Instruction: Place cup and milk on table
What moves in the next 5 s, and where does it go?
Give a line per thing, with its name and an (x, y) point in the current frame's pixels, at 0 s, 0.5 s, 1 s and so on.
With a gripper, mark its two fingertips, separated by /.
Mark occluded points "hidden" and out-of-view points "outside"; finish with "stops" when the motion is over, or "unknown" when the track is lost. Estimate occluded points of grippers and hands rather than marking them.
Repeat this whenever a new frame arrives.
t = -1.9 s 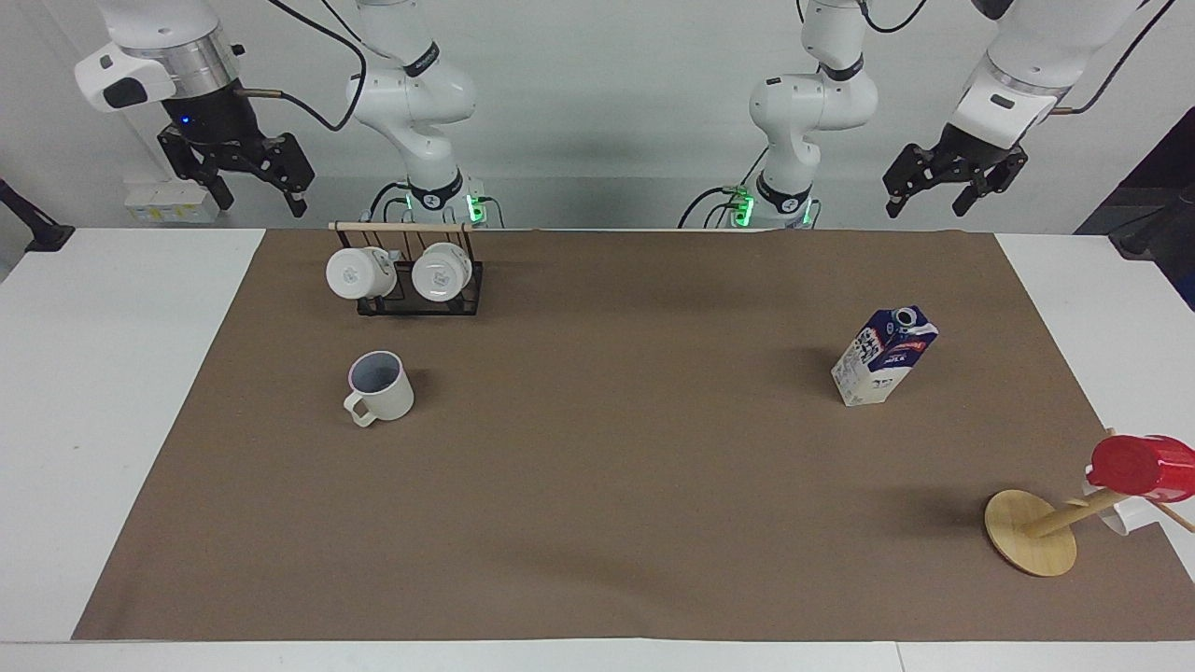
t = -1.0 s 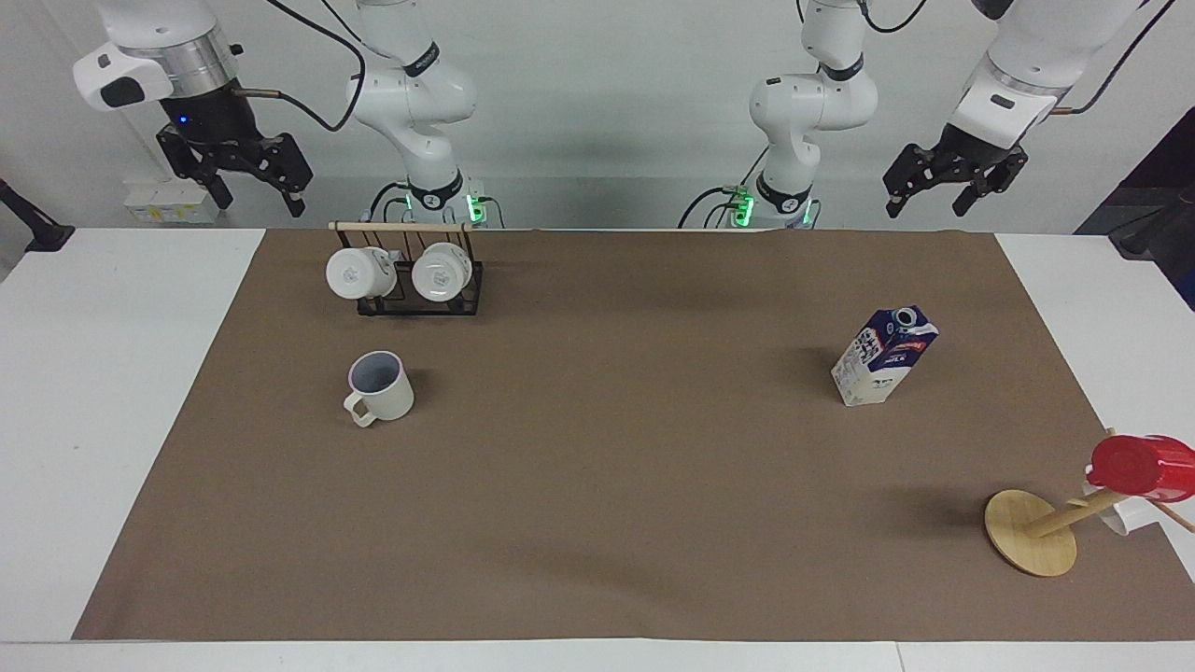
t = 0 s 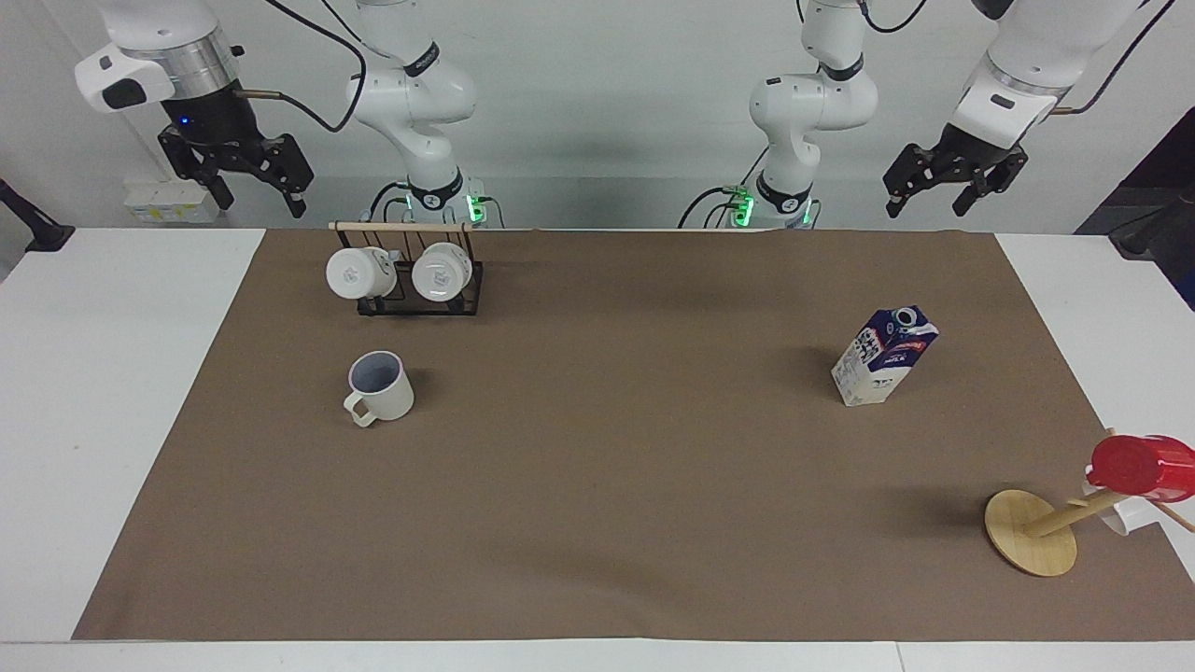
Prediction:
robot's right gripper: (228, 204)/(297, 212) (229, 205)/(298, 213) (230, 209)/(298, 217) (234, 210)/(302, 218) (236, 211)/(304, 219) (241, 218)/(310, 225) (243, 219)/(311, 226) (273, 240)/(341, 245) (305, 284)/(369, 287) (330, 326)/(391, 328) (358, 362)/(414, 364)

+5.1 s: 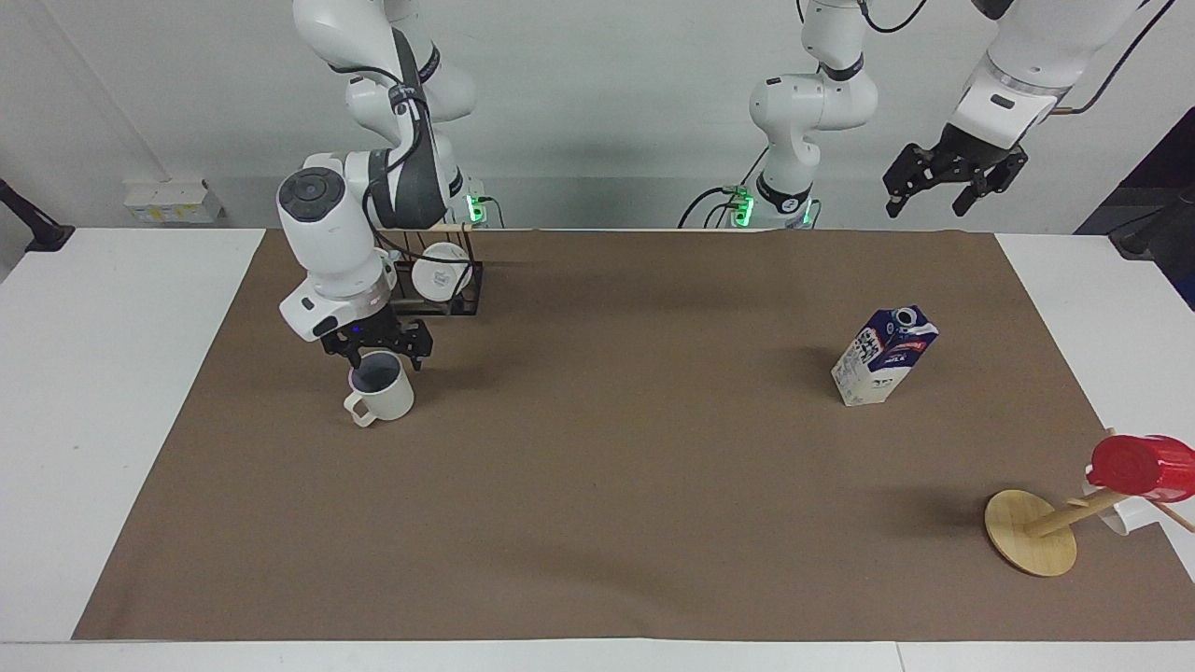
white mug: (379, 386) (379, 386) (379, 386) (381, 390) (377, 401) (368, 368) (428, 338) (494, 329) (559, 333) (599, 345) (607, 354)
robot's left gripper: (895, 213)/(957, 211) (895, 213)/(957, 211) (895, 213)/(957, 211) (895, 213)/(957, 211) (895, 213)/(957, 211) (895, 213)/(956, 211) (897, 213)/(958, 211) (902, 215)/(962, 211) (892, 254)/(948, 250) (884, 283)/(940, 283) (882, 305)/(936, 305)
robot's right gripper: (359, 364)/(415, 365) (367, 381)/(421, 382) (377, 383)/(420, 384) (400, 386)/(409, 386) (399, 391)/(402, 392) (392, 358)/(395, 358) (445, 327)/(448, 327) (514, 326)/(517, 326) (585, 334)/(588, 334) (631, 348)/(634, 349) (630, 355)/(632, 356)

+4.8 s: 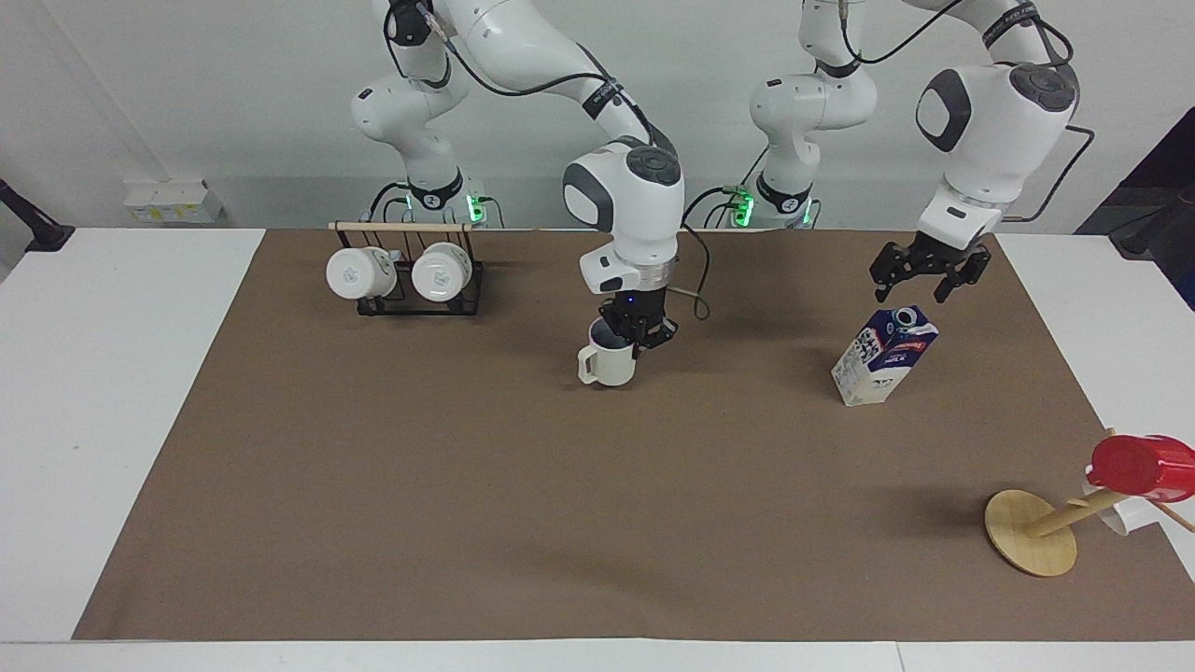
blue and white milk carton: (883, 355) (883, 355) (883, 355) (883, 355) (882, 353) (883, 354) (883, 355) (883, 355) (883, 355) (882, 357) (821, 360)
robot's left gripper: (883, 299)/(938, 299) (880, 311)/(934, 311) (879, 310)/(933, 310) (878, 308)/(932, 309) (878, 306)/(933, 307) (879, 297)/(934, 301) (892, 315)/(946, 317) (877, 326)/(930, 329) (882, 334)/(913, 335) (888, 336)/(910, 336) (828, 337)/(851, 337)
robot's right gripper: (631, 354)/(634, 355) (631, 358)/(633, 359) (632, 357)/(635, 358) (609, 353)/(646, 367) (596, 317)/(648, 331) (536, 279)/(594, 285) (441, 260)/(503, 261) (366, 238)/(429, 239) (312, 229)/(373, 231) (259, 224)/(319, 227) (242, 225)/(307, 229)

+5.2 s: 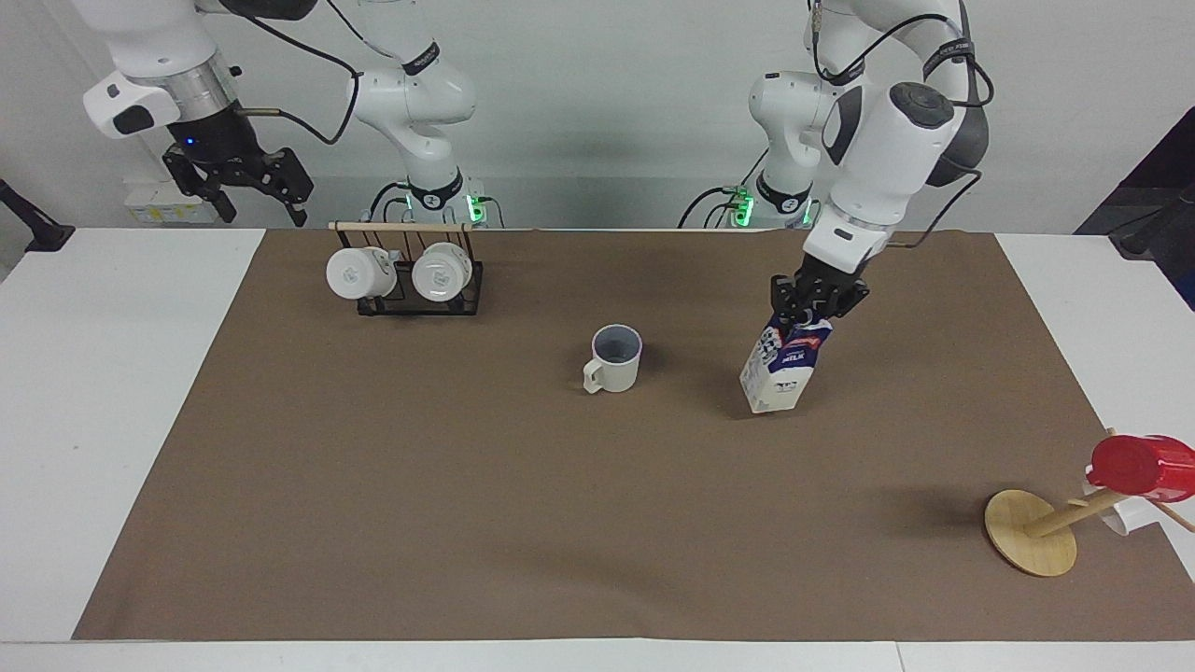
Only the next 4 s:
blue and white milk carton: (784, 360) (727, 347) stops
robot's left gripper: (784, 334)/(807, 334) (725, 321)/(748, 322) (717, 331)/(740, 332) (709, 330)/(751, 330) (712, 317)/(764, 318) (800, 282)/(858, 284) (894, 250)/(957, 247) (914, 246)/(978, 241) (913, 240)/(976, 236)
robot's right gripper: (231, 217)/(298, 221) (205, 178)/(277, 183) (233, 189)/(305, 193) (239, 193)/(311, 196) stops

